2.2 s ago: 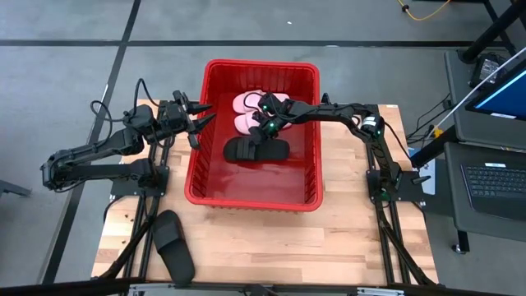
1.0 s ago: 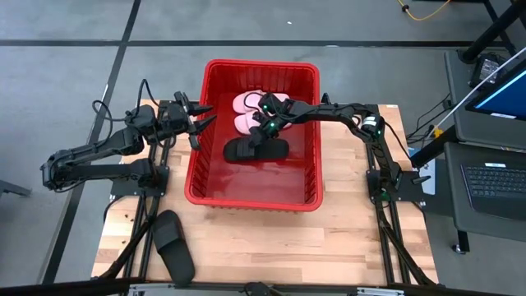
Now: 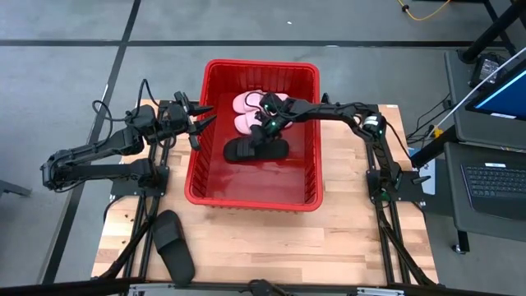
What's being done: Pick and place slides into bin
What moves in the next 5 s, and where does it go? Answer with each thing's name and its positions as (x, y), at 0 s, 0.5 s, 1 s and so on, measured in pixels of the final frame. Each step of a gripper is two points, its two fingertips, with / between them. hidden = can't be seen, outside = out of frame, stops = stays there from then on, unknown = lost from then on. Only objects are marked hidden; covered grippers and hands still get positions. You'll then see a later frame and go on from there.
robot's left gripper: (213, 108)/(216, 115) (213, 108)/(216, 115) (208, 117)/(209, 124) (208, 135)/(209, 141) (185, 171)/(185, 176) (156, 189)/(155, 195) (166, 205)/(165, 210) (170, 219)/(171, 223) (164, 225)/(166, 230) (168, 228)/(170, 232) (169, 226)/(171, 230)
robot's right gripper: (251, 146)/(255, 146) (257, 132)/(260, 130) (267, 113)/(269, 108) (274, 127)/(276, 121) (270, 136)/(272, 129) (259, 161)/(261, 153) (259, 182)/(261, 172) (260, 186)/(262, 176) (262, 196)/(263, 185) stops

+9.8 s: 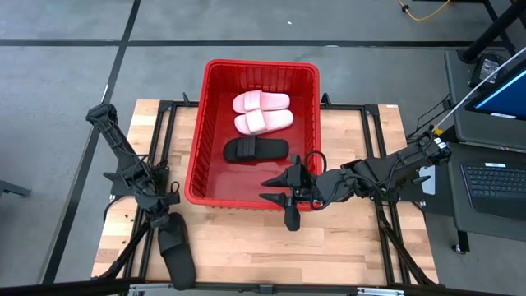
black slide sandal: (177, 252) (178, 254) (179, 257) (180, 257) (189, 257) (193, 257) (209, 242) (215, 222) (220, 196) (221, 170) (219, 160)
robot's left gripper: (170, 228)/(170, 232) (170, 233)/(170, 236) (170, 238)/(170, 240) (170, 239)/(170, 239) (176, 242)/(176, 242) (176, 242)/(176, 242) (186, 230)/(186, 230) (188, 220)/(188, 220) (194, 198)/(194, 198) (195, 175)/(195, 175) (194, 168)/(194, 168)
robot's right gripper: (260, 195)/(261, 185) (260, 195)/(261, 185) (260, 195)/(261, 185) (260, 195)/(261, 185) (260, 195)/(261, 185) (260, 195)/(261, 185) (260, 195)/(261, 185) (260, 195)/(261, 185) (254, 194)/(256, 184) (237, 183)/(240, 173) (227, 184)/(229, 174)

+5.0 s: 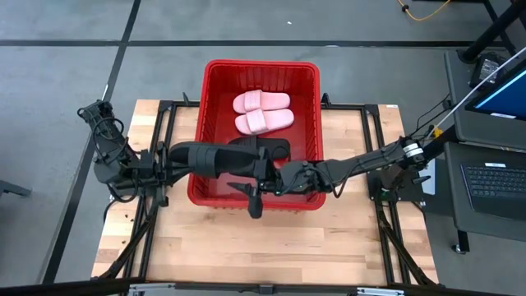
black slide sandal: (219, 160) (220, 152) (225, 149) (228, 148) (229, 148) (229, 147) (230, 145) (232, 142) (234, 141) stops
robot's left gripper: (194, 168)/(194, 168) (198, 163)/(198, 163) (206, 160)/(206, 160) (211, 160)/(211, 160) (215, 161)/(215, 161) (217, 158)/(217, 158) (218, 158)/(218, 158) (221, 153)/(221, 153) (221, 154)/(221, 154) (218, 150)/(219, 154) (209, 148)/(210, 155)
robot's right gripper: (227, 184)/(229, 174) (226, 170)/(229, 161) (228, 169)/(231, 160) (228, 167)/(232, 159) (228, 170)/(231, 162) (228, 171)/(231, 162) (228, 169)/(231, 163) (230, 164)/(231, 163) (235, 161)/(235, 160) stops

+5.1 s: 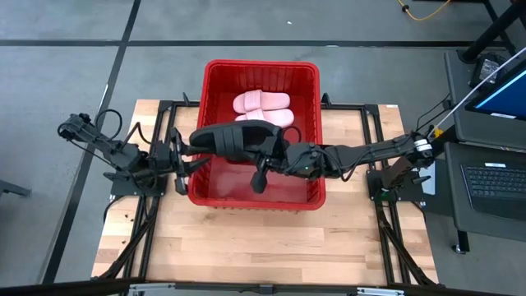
black slide sandal: (237, 138) (247, 137) (256, 132) (261, 135) (267, 135) (268, 142) (260, 160) (259, 171) (254, 178) (264, 181) (257, 185)
robot's left gripper: (209, 148)/(210, 155) (205, 147)/(206, 154) (215, 157)/(214, 165) (215, 151)/(214, 160) (215, 151)/(214, 160) (214, 140)/(215, 148) stops
robot's right gripper: (239, 158)/(239, 158) (250, 150)/(250, 149) (256, 139)/(257, 139) (264, 143)/(264, 143) (263, 135)/(263, 135) (270, 147)/(271, 146) (254, 164)/(255, 164) (252, 173)/(252, 173) (246, 181)/(246, 181) (254, 180)/(254, 180) (248, 183)/(249, 183)

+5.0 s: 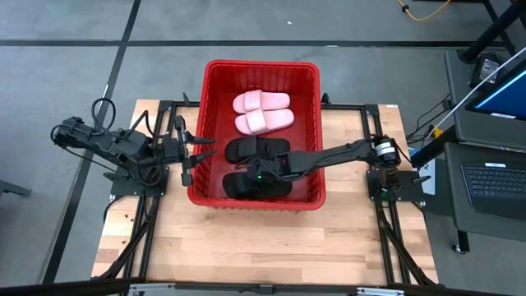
robot's left gripper: (215, 142)/(217, 150) (215, 142)/(217, 150) (215, 141)/(216, 150) (215, 141)/(216, 149) (215, 141)/(216, 149) (215, 141)/(216, 149) (212, 138)/(213, 146) (208, 135)/(209, 143) (208, 135)/(209, 143) (203, 137)/(203, 140) (182, 136)/(182, 136)
robot's right gripper: (248, 183)/(249, 183) (253, 179)/(254, 179) (251, 176)/(254, 175) (249, 178)/(256, 176) (248, 178)/(257, 175) (255, 172)/(263, 168) (251, 158)/(258, 151) (230, 149)/(236, 141) (225, 146)/(230, 138) (227, 140)/(227, 139) (231, 150)/(231, 148)

